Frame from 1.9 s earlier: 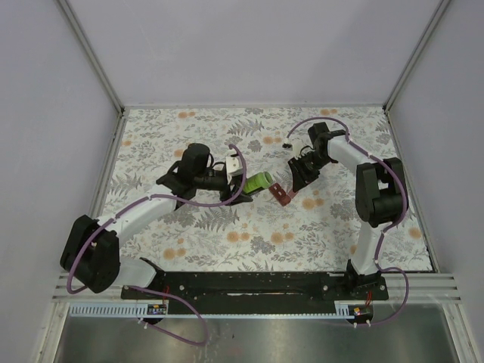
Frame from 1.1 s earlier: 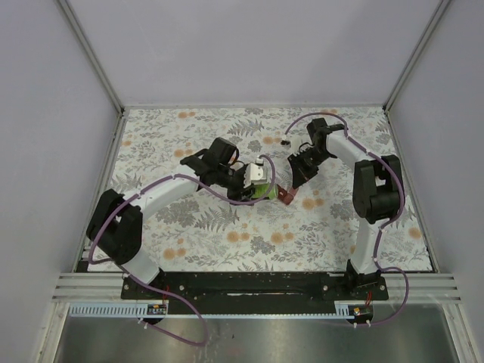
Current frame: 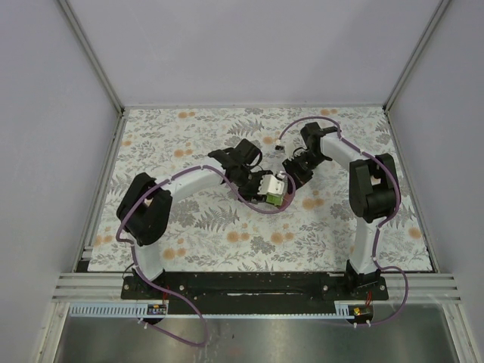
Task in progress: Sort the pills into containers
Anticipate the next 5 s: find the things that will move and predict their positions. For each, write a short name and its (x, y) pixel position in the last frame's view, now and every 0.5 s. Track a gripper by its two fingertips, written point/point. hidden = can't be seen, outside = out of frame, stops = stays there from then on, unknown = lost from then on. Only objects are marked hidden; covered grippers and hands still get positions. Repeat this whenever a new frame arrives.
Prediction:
robot's left gripper: (261, 190)/(258, 203) (262, 189)/(259, 202) (261, 188)/(257, 201) (262, 188)/(258, 201) (263, 188)/(258, 201) (264, 187)/(258, 200) (265, 187)/(259, 199) (267, 185)/(260, 197) stops

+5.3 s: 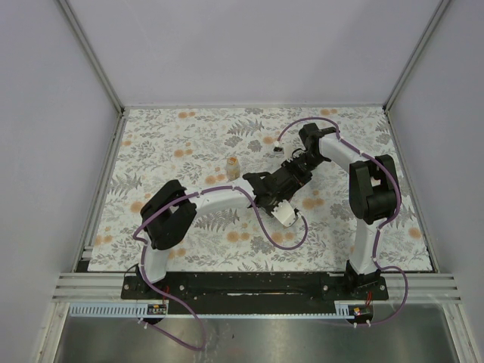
green pill bottle: hidden hidden hidden hidden hidden (262, 182) (258, 178) (254, 174) stops
robot's left gripper: (269, 183)/(260, 193) (269, 183)/(260, 194) (268, 183)/(260, 194) (264, 186)/(257, 198) (260, 183)/(257, 197) (255, 181)/(258, 194) (255, 181)/(258, 193) (253, 178)/(257, 190) (251, 176)/(255, 189) stops
robot's right gripper: (288, 195)/(289, 194) (288, 195)/(289, 194) (288, 195)/(289, 194) (289, 195)/(289, 195) (289, 195)/(290, 195) (290, 194)/(291, 194) (289, 194)/(291, 193) (288, 193)/(294, 189) (292, 187)/(300, 181) (303, 158)/(318, 150) (305, 162)/(321, 154)

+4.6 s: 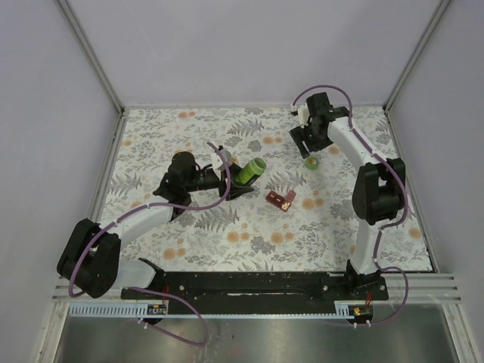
green bottle cap: (312, 163) (312, 163) (312, 163) (312, 163) (312, 163) (313, 163) (316, 164) (316, 166) (313, 166) (303, 170) (303, 175)
robot's right gripper: (304, 157)/(320, 149) (306, 163)/(321, 155) (306, 166)/(320, 159) (305, 165)/(319, 158) (306, 166)/(320, 159) (308, 165)/(321, 157) (312, 171)/(322, 161) (309, 173)/(317, 165) (308, 171)/(311, 168) (295, 173)/(297, 171) (297, 180)/(304, 175)

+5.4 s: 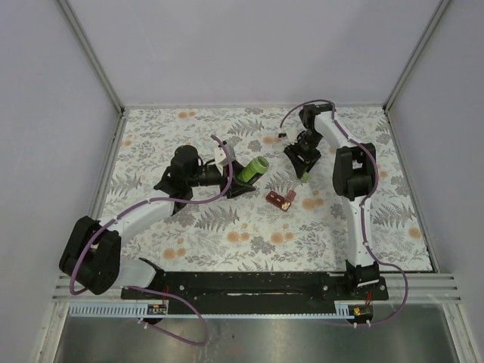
green bottle cap: (303, 175) (303, 174) (307, 174) (312, 172) stops
robot's right gripper: (299, 178)/(306, 172) (301, 172)/(309, 165) (305, 174)/(313, 167) (307, 174)/(315, 166) (309, 181)/(323, 168) (310, 181)/(323, 167) (308, 180)/(319, 167) (308, 182)/(318, 169) (307, 181)/(316, 169) stops

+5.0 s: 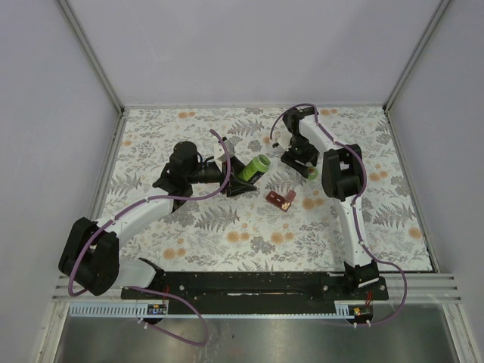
green pill bottle: (255, 169) (255, 169) (255, 169) (255, 168) (254, 168) (258, 169) (261, 172) (262, 175) (262, 179) stops
green bottle cap: (312, 173) (312, 173) (312, 175) (310, 168) (294, 159) (283, 161) (278, 165) (276, 169) (275, 175) (273, 176) hidden
robot's left gripper: (254, 174)/(257, 187) (254, 174)/(257, 187) (254, 174)/(257, 187) (253, 174)/(256, 187) (248, 171)/(252, 184) (250, 172)/(254, 186) (252, 171)/(256, 186) (252, 176)/(256, 191) (254, 182)/(257, 197) (252, 183)/(256, 197) (247, 181)/(252, 196)
robot's right gripper: (306, 178)/(314, 166) (308, 181)/(316, 169) (310, 180)/(316, 170) (307, 177)/(314, 168) (290, 166)/(297, 156) (280, 170)/(284, 161) (276, 174)/(279, 165) (274, 178)/(277, 170) (273, 184)/(276, 176) (271, 184)/(274, 176) (265, 181)/(269, 177)

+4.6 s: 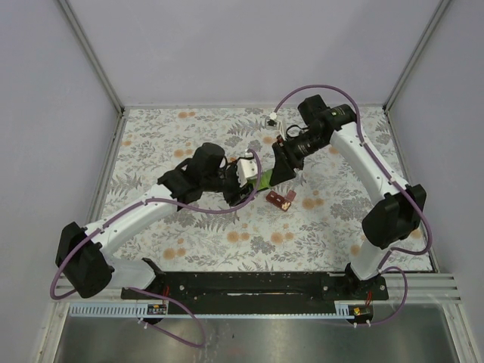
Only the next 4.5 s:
green pill bottle: (260, 181) (259, 181) (257, 178) (256, 175) hidden hidden hidden hidden (263, 163) (264, 166)
green bottle cap: (272, 176) hidden hidden hidden hidden hidden hidden hidden (274, 156) (274, 159)
robot's left gripper: (251, 183)/(255, 197) (245, 181)/(250, 196) (238, 177)/(245, 192) (235, 175)/(242, 189) (241, 170)/(249, 183) (246, 164)/(255, 177) (251, 164)/(260, 178) (252, 166)/(261, 179) (252, 165)/(261, 178) (253, 169)/(261, 183)
robot's right gripper: (270, 184)/(273, 177) (264, 181)/(268, 178) (260, 178)/(264, 179) (258, 176)/(262, 179) (255, 177)/(260, 181) (253, 178)/(259, 185) (263, 171)/(268, 177) (266, 170)/(270, 175) (270, 168)/(275, 171) (277, 170)/(282, 168)

